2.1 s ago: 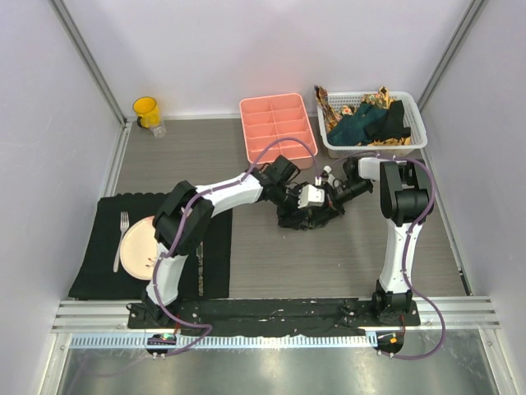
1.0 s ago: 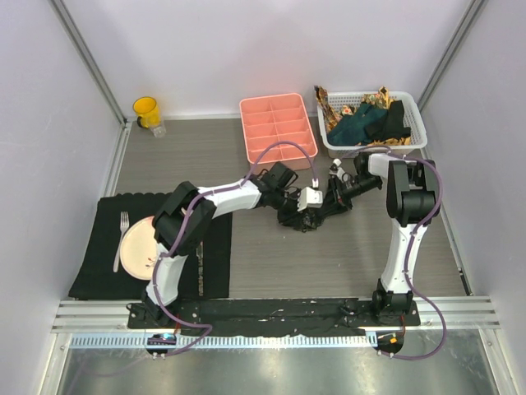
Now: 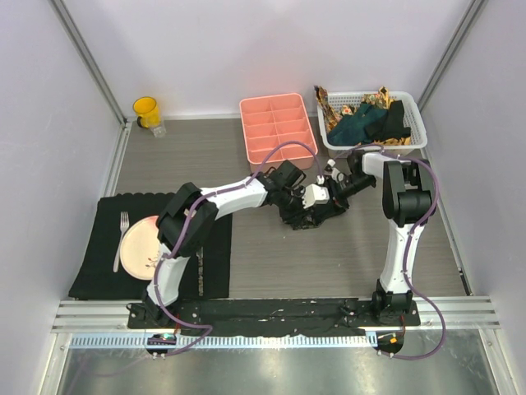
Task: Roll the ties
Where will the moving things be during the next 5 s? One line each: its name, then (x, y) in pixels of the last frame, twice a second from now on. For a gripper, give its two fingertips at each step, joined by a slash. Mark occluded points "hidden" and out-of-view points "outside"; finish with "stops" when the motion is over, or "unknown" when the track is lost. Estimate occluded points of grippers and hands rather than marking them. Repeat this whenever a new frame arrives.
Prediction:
dark patterned tie: (314, 217) (313, 217) (313, 217) (314, 216) (315, 216) (314, 217) (311, 217) (308, 217) (307, 215) (308, 211) (313, 186)
robot's left gripper: (298, 216)/(299, 223) (298, 216)/(299, 223) (299, 213)/(301, 226) (303, 215)/(304, 222) (301, 214)/(302, 222) (301, 214)/(302, 222) (301, 214)/(302, 222) (297, 209)/(299, 228) (297, 207)/(299, 232) (303, 218)/(303, 228) (286, 190)/(293, 215)
robot's right gripper: (314, 214)/(320, 218) (308, 209)/(313, 215) (314, 217)/(314, 217) (316, 219)/(317, 219) (321, 207)/(334, 216) (306, 209)/(315, 219) (307, 211)/(313, 219) (311, 217)/(311, 217) (308, 219)/(308, 220) (306, 212)/(306, 212) (313, 188)/(313, 188)

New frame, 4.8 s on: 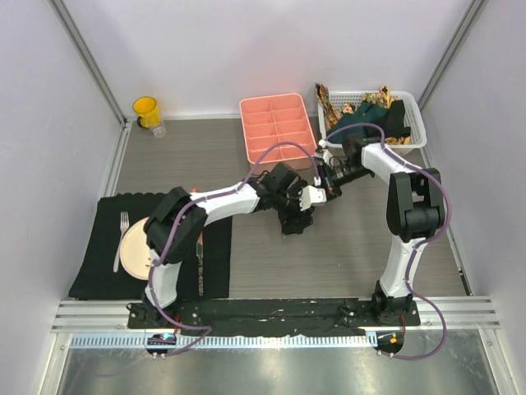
dark patterned tie: (312, 204) (313, 156) (300, 138) (301, 146) (302, 150) (301, 151) (300, 151) (301, 154) (303, 159) (304, 163) (305, 165)
pink compartment tray: (278, 132) (278, 132) (278, 132) (278, 132) (278, 132) (278, 132) (277, 132) (278, 134) (280, 139) (282, 143) (283, 145)
robot's left gripper: (299, 207)/(303, 232) (243, 170)/(257, 191) (238, 181)/(253, 199) (232, 169)/(250, 182) (231, 175)/(250, 186) (227, 177)/(246, 187) (226, 177)/(244, 187) (227, 177)/(245, 187) (227, 177)/(245, 187) (227, 175)/(245, 186) (211, 139)/(234, 151)
robot's right gripper: (308, 204)/(308, 204) (322, 142)/(322, 141) (308, 137)/(309, 137) (308, 142)/(308, 141) (310, 143)/(310, 142) (305, 151)/(305, 150) (305, 153)/(304, 152) (307, 160)/(307, 159) (311, 170)/(309, 167) (313, 169)/(304, 154) (312, 148)/(317, 118)

